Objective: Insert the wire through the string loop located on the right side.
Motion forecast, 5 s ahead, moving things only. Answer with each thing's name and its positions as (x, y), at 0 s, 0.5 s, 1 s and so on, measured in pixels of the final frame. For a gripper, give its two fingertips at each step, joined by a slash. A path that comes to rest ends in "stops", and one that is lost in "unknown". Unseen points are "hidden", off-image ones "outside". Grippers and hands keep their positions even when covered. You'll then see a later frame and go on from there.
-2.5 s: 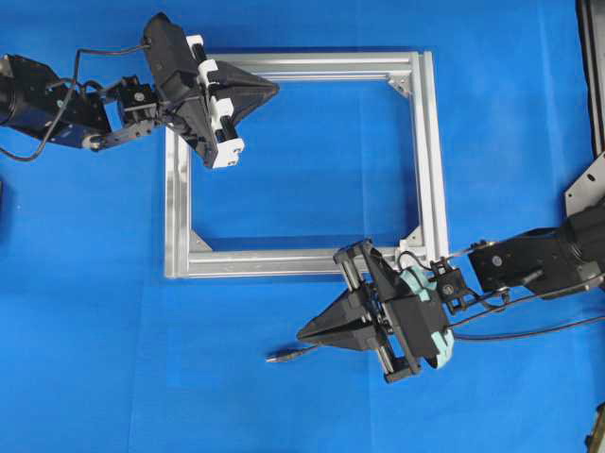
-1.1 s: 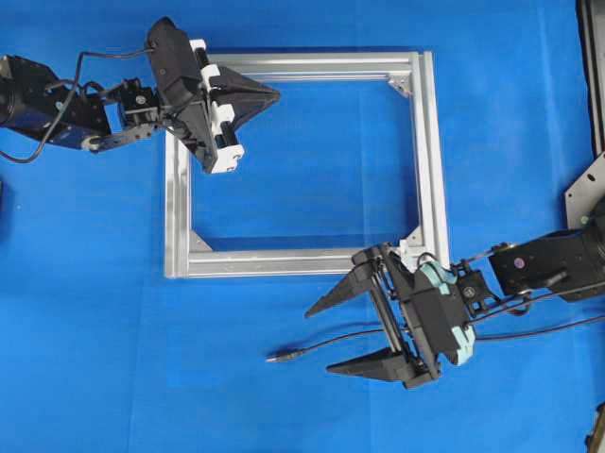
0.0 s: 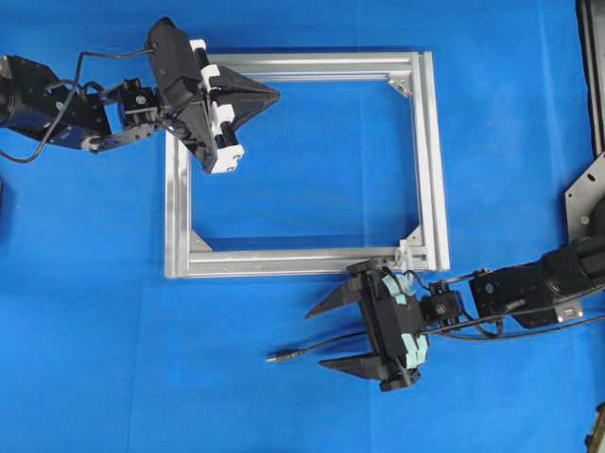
black wire with plug: (435, 335) (435, 333) (434, 335) (436, 337) (436, 337) (436, 337) (436, 337) (458, 330) (498, 294) (511, 285) (511, 277)
robot's right gripper: (320, 367)/(310, 320) (319, 343)/(319, 342) (319, 347)/(318, 345) (327, 351)/(326, 349) (327, 351)/(327, 349) (327, 350)/(326, 349) (327, 351)/(327, 349) (371, 346)/(370, 344) (456, 307)/(455, 306) (480, 298)/(480, 296) (474, 279)/(474, 277)

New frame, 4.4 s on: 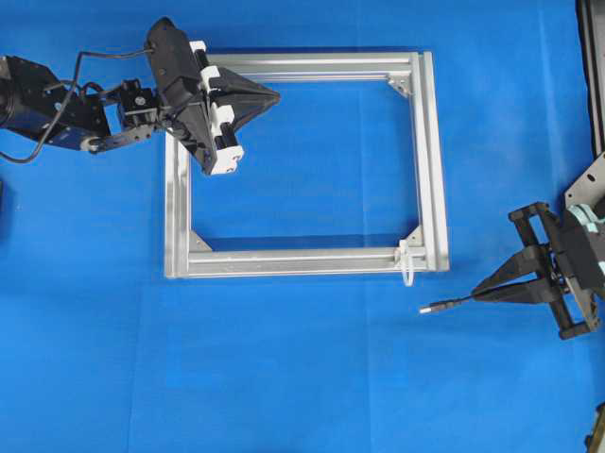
black wire with plug: (511, 286) (510, 280) (511, 265) (511, 257) (511, 257) (511, 257) (509, 258) (500, 262) (490, 266) (483, 270) (482, 270)
robot's left gripper: (275, 102)/(276, 106) (275, 102)/(276, 106) (275, 104)/(277, 109) (275, 105)/(277, 109) (275, 105)/(277, 109) (275, 105)/(277, 109) (275, 105)/(277, 109) (276, 105)/(277, 109) (275, 105)/(277, 109) (275, 105)/(277, 109) (278, 115)/(279, 119)
robot's right gripper: (480, 298)/(480, 296) (477, 288)/(477, 287) (469, 260)/(469, 258) (469, 260)/(469, 258) (469, 260)/(469, 258) (469, 260)/(469, 258) (469, 260)/(469, 258) (468, 259)/(467, 257) (445, 261)/(444, 260) (415, 268)/(415, 266) (415, 267)/(415, 266)

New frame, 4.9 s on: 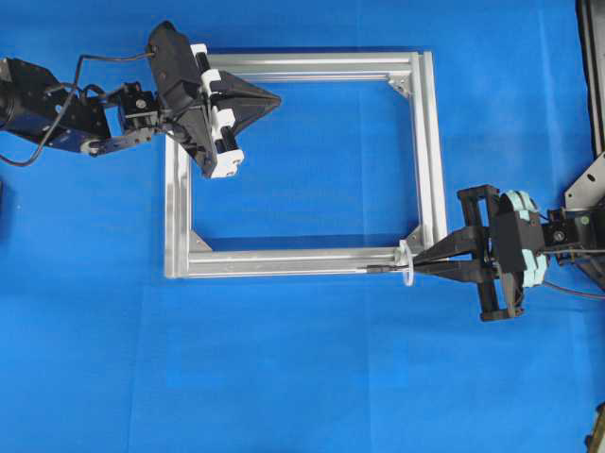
robot's left gripper: (276, 106)/(277, 110) (281, 191)/(281, 195) (263, 298)/(262, 303) (279, 295)/(278, 299) (358, 279)/(357, 284) (382, 271)/(382, 276) (380, 262)/(380, 286) (379, 242)/(378, 304) stops

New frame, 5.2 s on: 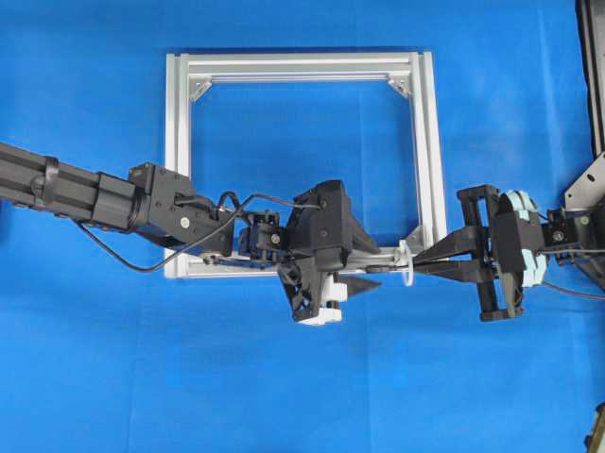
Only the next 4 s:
black wire with plug: (482, 270) (482, 270) (471, 271) (452, 273) (432, 276) (412, 275) (393, 273) (393, 270) (393, 267)
robot's left gripper: (376, 253)/(375, 291) (375, 262)/(375, 272) (375, 259)/(376, 269) (374, 258)/(374, 268) (305, 256)/(304, 266) (205, 248)/(205, 257) (186, 245)/(185, 255) (187, 223)/(181, 280) unknown
robot's right gripper: (415, 267)/(415, 266) (415, 266)/(415, 264) (420, 278)/(416, 250) (423, 297)/(415, 233) stops

